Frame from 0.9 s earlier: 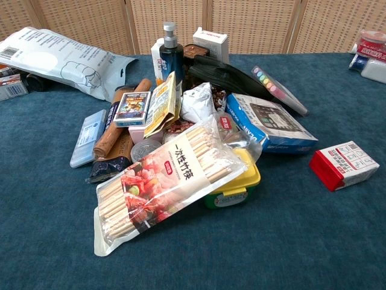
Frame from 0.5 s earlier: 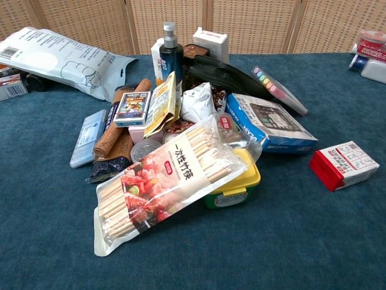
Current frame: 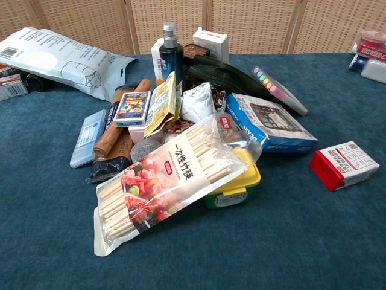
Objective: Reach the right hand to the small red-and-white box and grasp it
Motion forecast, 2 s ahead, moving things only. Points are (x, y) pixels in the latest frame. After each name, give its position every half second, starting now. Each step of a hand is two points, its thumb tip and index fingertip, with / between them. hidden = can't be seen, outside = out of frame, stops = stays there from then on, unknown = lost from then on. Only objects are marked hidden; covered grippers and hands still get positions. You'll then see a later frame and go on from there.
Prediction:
small red-and-white box: (344, 166) (344, 166) (344, 166) (347, 171) (361, 136)
right hand: outside (385, 181)/(354, 124) (375, 197)/(317, 138) (357, 188)/(316, 140) (368, 156)/(343, 113)

